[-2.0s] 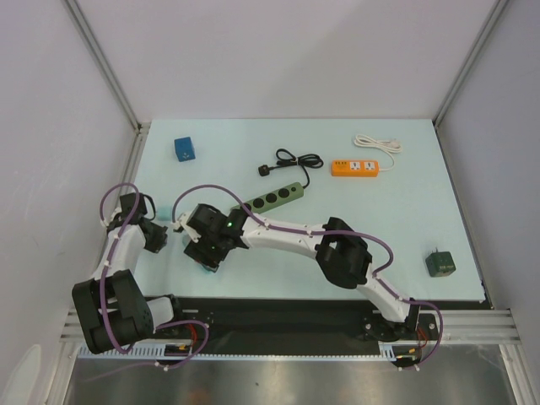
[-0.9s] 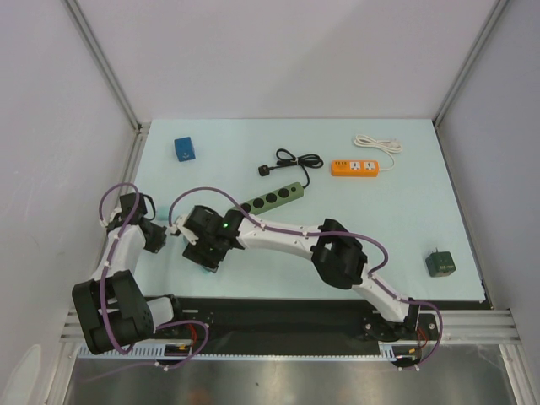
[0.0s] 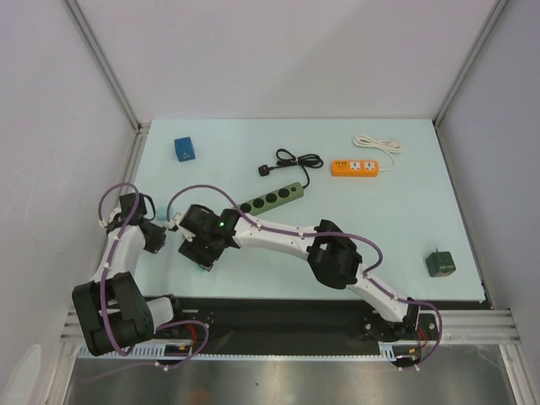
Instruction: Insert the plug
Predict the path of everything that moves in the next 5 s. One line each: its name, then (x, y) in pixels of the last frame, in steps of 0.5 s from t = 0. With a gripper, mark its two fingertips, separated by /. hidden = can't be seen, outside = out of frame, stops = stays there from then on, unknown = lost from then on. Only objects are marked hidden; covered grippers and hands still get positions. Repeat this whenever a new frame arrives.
robot's left gripper: (161, 244)/(161, 244) (147, 232)/(147, 232) (145, 233)/(145, 233) (146, 232)/(146, 232) (148, 231)/(148, 231) (172, 219)/(172, 219) (180, 219)/(180, 219) (203, 208)/(203, 208) (207, 219)/(207, 219) (203, 207)/(203, 207) (200, 228)/(200, 228)
robot's right gripper: (205, 268)/(215, 252) (204, 264)/(214, 248) (205, 260)/(216, 244) (214, 259)/(230, 236) (208, 248)/(225, 225) (217, 236)/(219, 234) (214, 239)/(216, 237) (229, 231)/(231, 228) (246, 225)/(249, 224) (234, 219)/(235, 219) (212, 232)/(212, 232)

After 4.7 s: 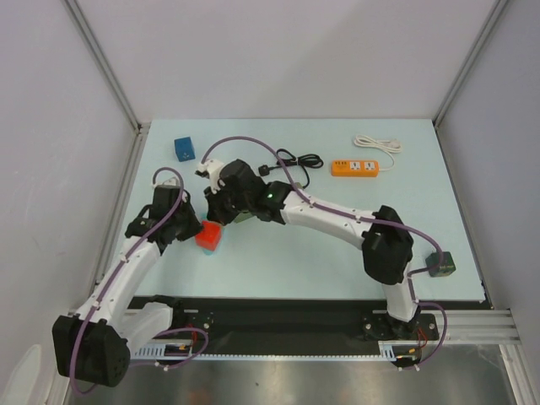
dark green cube plug adapter: (440, 264) (440, 264) (440, 264) (440, 264) (440, 264) (439, 264) (424, 250) (369, 236) (332, 232) (327, 231) (327, 231)
robot's left gripper: (202, 228)/(202, 228) (200, 227)/(200, 227) (195, 192)/(201, 189) (243, 183)/(269, 189) (261, 187)/(285, 197) (261, 189)/(284, 199) (260, 187)/(282, 197) (258, 185)/(278, 192) (261, 189)/(279, 195) (285, 196)/(305, 213) (313, 215)/(322, 238)
robot's right gripper: (210, 217)/(210, 217) (211, 230)/(211, 230) (224, 209)/(227, 206) (323, 174)/(354, 178) (437, 224)/(454, 251) (444, 241)/(455, 270) (435, 245)/(444, 266) (351, 224)/(367, 229) (323, 225)/(343, 226) (351, 193)/(374, 201) (376, 185)/(394, 198)

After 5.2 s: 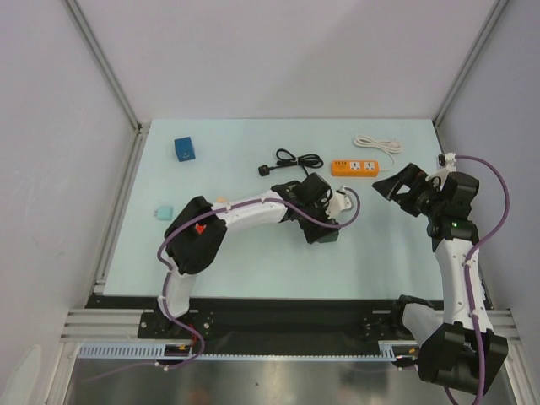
dark green cube plug adapter: (327, 231) (326, 231) (325, 228) (315, 199) (315, 205) (315, 211) (314, 211) (313, 207) (331, 179) (351, 155) (361, 158)
robot's left gripper: (312, 216)/(321, 239) (317, 216)/(325, 240) (322, 220)/(328, 236) (310, 203)/(317, 217) (310, 200)/(312, 213) (309, 206)/(310, 219) (310, 206)/(310, 220) (308, 201)/(310, 219) (285, 170)/(301, 184) (256, 194)/(279, 207) (257, 195)/(280, 208)
robot's right gripper: (375, 184)/(393, 195) (375, 183)/(393, 195) (374, 186)/(392, 198) (353, 185)/(368, 188) (324, 208)/(328, 188) (313, 216)/(317, 198) (313, 221)/(316, 204) (310, 217)/(313, 206) (329, 181)/(341, 179) (346, 143)/(363, 144) (367, 155)/(385, 155)

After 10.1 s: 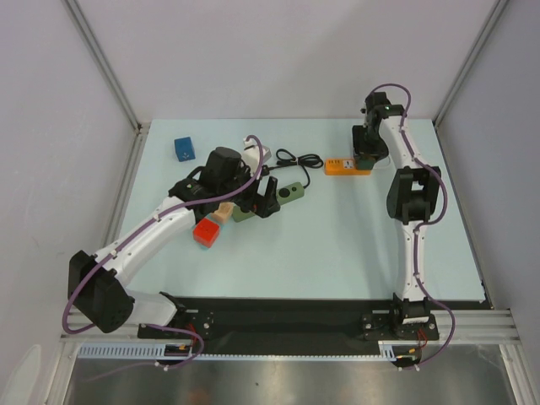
dark green cube plug adapter: (364, 160) (364, 161) (365, 162) (368, 163) (382, 170) (382, 170) hidden (384, 165) stops
orange power strip: (348, 167) (348, 167) (348, 167) (352, 169) (365, 175) (365, 175) (364, 175) (364, 175) hidden hidden hidden
green power strip: (268, 202) (268, 202) (268, 202) (268, 202) (268, 202) (268, 202) (268, 202) (268, 202) (270, 201) (280, 200) (288, 201)
blue cube adapter: (185, 149) (185, 149) (185, 149) (185, 149) (185, 149) (185, 149) (185, 149) (185, 149) (186, 150) (202, 149) (226, 147)
robot's left gripper: (256, 194)/(279, 207) (256, 194)/(279, 207) (256, 194)/(279, 207) (255, 194)/(278, 207) (239, 178)/(266, 184) (173, 118)/(199, 112) (175, 141)/(199, 137) (173, 144)/(197, 140) (175, 151)/(196, 147) (192, 154)/(208, 153) (225, 138)/(242, 141)
robot's right gripper: (356, 163)/(373, 163) (356, 165)/(372, 164) (356, 164)/(372, 164) (362, 167)/(378, 168) (373, 179)/(399, 181) (366, 168)/(395, 170) (311, 173)/(337, 170) (292, 175)/(316, 173) (310, 181)/(312, 181) (328, 190)/(328, 190) (336, 193)/(336, 193)

